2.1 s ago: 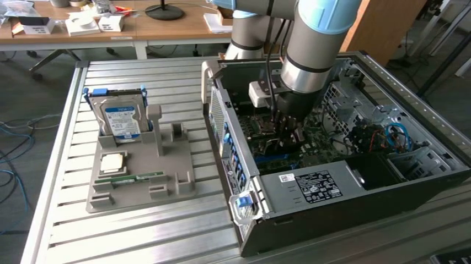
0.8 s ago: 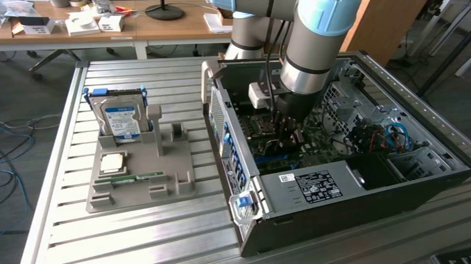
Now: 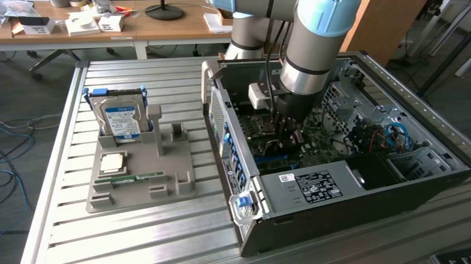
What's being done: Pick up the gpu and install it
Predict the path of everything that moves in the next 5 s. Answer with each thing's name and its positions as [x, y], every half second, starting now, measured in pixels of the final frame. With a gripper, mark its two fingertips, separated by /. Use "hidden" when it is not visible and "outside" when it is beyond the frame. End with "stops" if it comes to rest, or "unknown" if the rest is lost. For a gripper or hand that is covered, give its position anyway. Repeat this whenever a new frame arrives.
gripper: [278, 143]/[281, 149] [278, 144]/[281, 149] [278, 144]/[281, 149] [278, 144]/[281, 149] [278, 144]/[281, 149] [278, 143]/[281, 149] [278, 141]/[282, 149] [279, 136]/[283, 144] [281, 130]/[285, 139] [283, 126]/[287, 134] [284, 121]/[288, 130]

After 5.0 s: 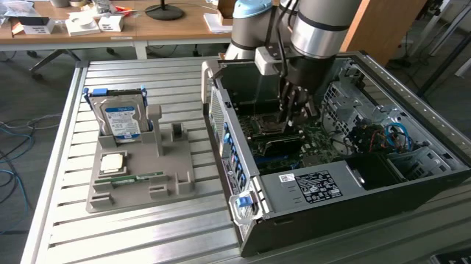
gripper: [284, 121]/[288, 130] [286, 117]/[290, 125] [287, 113]/[291, 122] [288, 110]/[293, 118] [289, 107]/[293, 116] [289, 107]/[293, 116] [289, 107]/[294, 115] [289, 105]/[294, 113] stops

